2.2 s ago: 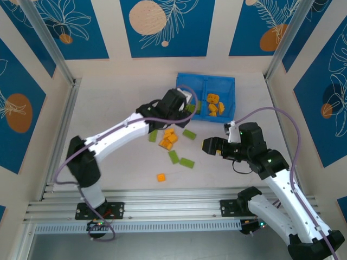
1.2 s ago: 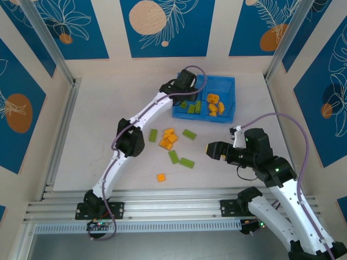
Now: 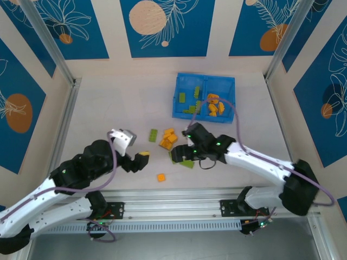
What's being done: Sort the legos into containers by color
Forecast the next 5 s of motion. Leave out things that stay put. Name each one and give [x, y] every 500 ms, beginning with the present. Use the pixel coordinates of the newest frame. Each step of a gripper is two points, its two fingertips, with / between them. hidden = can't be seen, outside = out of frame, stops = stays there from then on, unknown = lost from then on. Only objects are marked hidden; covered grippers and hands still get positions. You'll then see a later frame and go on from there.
small orange lego brick: [161, 177] hidden hidden hidden hidden [216, 103] [216, 107] stops
robot's left gripper: [133, 140]/[149, 152] [109, 149]/[129, 153] [110, 151]/[130, 157] [131, 154]/[147, 166] [148, 155]/[160, 170] [146, 156]/[159, 170] [140, 154]/[156, 164] [127, 154]/[147, 153] [157, 156]/[174, 153] [165, 158]/[179, 155] [168, 158]/[173, 157]
robot's right gripper: [175, 155]/[190, 153] [154, 177]/[168, 167] [159, 179]/[165, 175] [167, 154]/[173, 152] [213, 103]/[218, 104] [213, 95]/[220, 98] [214, 93]/[223, 97] [195, 147]/[207, 145] [195, 154]/[209, 154] [202, 159]/[215, 160] [203, 161]/[217, 162]

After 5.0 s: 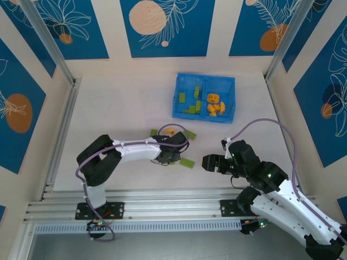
green lego brick: [172, 158] [170, 157] hidden hidden hidden [191, 100] stops
robot's left gripper: [168, 158]/[173, 157] [170, 138]/[175, 138] [182, 95]/[187, 94] [185, 82]/[197, 82] [145, 93]/[160, 92] [112, 134]/[129, 135] [112, 139]/[130, 142] [110, 142]/[129, 144] [111, 142]/[129, 144] [113, 143]/[132, 145] [139, 150]/[153, 158]
robot's right gripper: [203, 161]/[217, 162] [203, 159]/[217, 160] [203, 159]/[216, 160] [203, 159]/[216, 160] [199, 159]/[213, 159] [166, 153]/[179, 149] [154, 144]/[164, 138] [158, 142]/[168, 136] [160, 152]/[171, 144] [162, 150]/[167, 146] [169, 131]/[174, 129]

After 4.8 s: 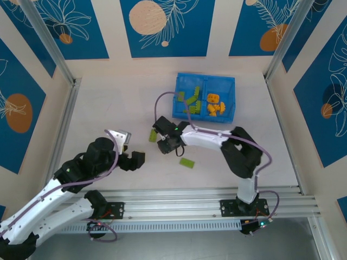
long orange lego brick: hidden [208, 96] hidden [217, 95] stops
green lego brick: [187, 162] [187, 162] [187, 162] [187, 162] [187, 162] hidden hidden hidden hidden hidden [193, 98]
robot's left gripper: [128, 147]/[144, 153] [145, 150]/[158, 160] [143, 149]/[157, 158] [143, 147]/[159, 152] [169, 155]/[187, 163] [178, 159]/[196, 167] [179, 162]/[193, 168] [181, 162]/[192, 167] [180, 129]/[191, 133] [185, 84]/[196, 86] [185, 81]/[200, 84]
robot's right gripper: [164, 147]/[169, 144] [203, 102]/[208, 102] [218, 89]/[225, 91] [214, 84]/[223, 87] [212, 123]/[229, 128] [216, 147]/[233, 153] [214, 150]/[230, 157] [215, 151]/[230, 158] [217, 149]/[232, 157] stops

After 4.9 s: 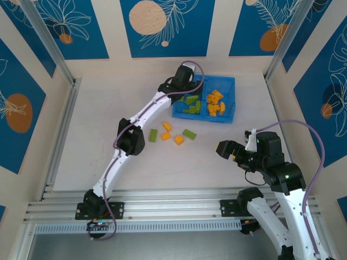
small orange lego brick: [179, 140] [179, 140] hidden hidden [179, 140] hidden hidden hidden hidden [223, 100] [223, 100]
robot's left gripper: [184, 82]/[200, 85] [179, 81]/[196, 87] [157, 138]/[172, 150] [142, 155]/[157, 166] [141, 157]/[157, 167] [143, 155]/[160, 166] [144, 155]/[161, 166] [143, 154]/[160, 165] [134, 150]/[154, 156] [148, 144]/[168, 140] [174, 138]/[192, 131]
robot's right gripper: [218, 147]/[233, 156] [215, 147]/[230, 154] [190, 149]/[207, 149] [172, 140]/[187, 136] [175, 141]/[181, 139] [188, 126]/[194, 125] [220, 93]/[226, 94] [221, 85]/[230, 85] [218, 85]/[229, 87] [208, 133]/[221, 138] [212, 146]/[226, 153]

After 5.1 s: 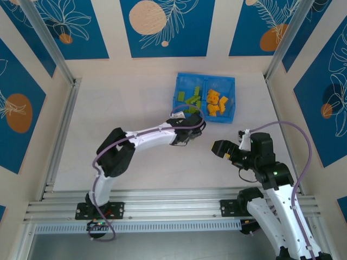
green lego brick: [194, 100] [194, 100] [194, 100] [194, 100] [194, 100] hidden hidden hidden hidden [189, 92] [189, 92]
green lego brick: [189, 134] [189, 134] [186, 137] hidden hidden hidden hidden [193, 101] stops
robot's left gripper: [176, 136]/[193, 130] [180, 136]/[193, 131] [180, 138]/[187, 135] [175, 141]/[180, 141] [180, 107]/[186, 107] [187, 87]/[194, 89] [185, 74]/[200, 77] [166, 93]/[183, 99] [134, 140]/[151, 148] [127, 156]/[145, 161] [128, 157]/[146, 162]
robot's right gripper: [213, 146]/[226, 154] [214, 148]/[228, 156] [215, 149]/[229, 157] [214, 149]/[227, 158] [213, 148]/[226, 156] [213, 146]/[226, 153] [213, 144]/[226, 152] [206, 144]/[219, 149] [170, 138]/[187, 134] [164, 128]/[174, 125] [167, 126]/[171, 125]

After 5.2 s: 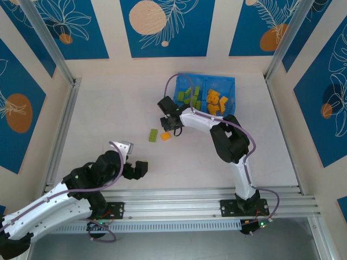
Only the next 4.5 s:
green lego brick: [153, 135] [153, 135] [153, 135] [153, 135] [153, 135] hidden hidden hidden [178, 101] [196, 99]
robot's left gripper: [128, 157]/[146, 162] [137, 154]/[153, 161] [149, 146]/[162, 157] [144, 150]/[159, 156] [135, 146]/[153, 146] [145, 131]/[160, 132] [148, 137]/[156, 137] [149, 136]/[154, 136] [175, 97]/[180, 98] [187, 99]/[192, 100]
robot's right gripper: [168, 126]/[171, 125] [177, 115]/[180, 114] [223, 94]/[227, 94] [218, 95]/[226, 97] [206, 93]/[218, 96] [187, 147]/[198, 147] [179, 163]/[191, 163] [181, 158]/[194, 158] [193, 151]/[206, 153] [199, 155]/[212, 157]

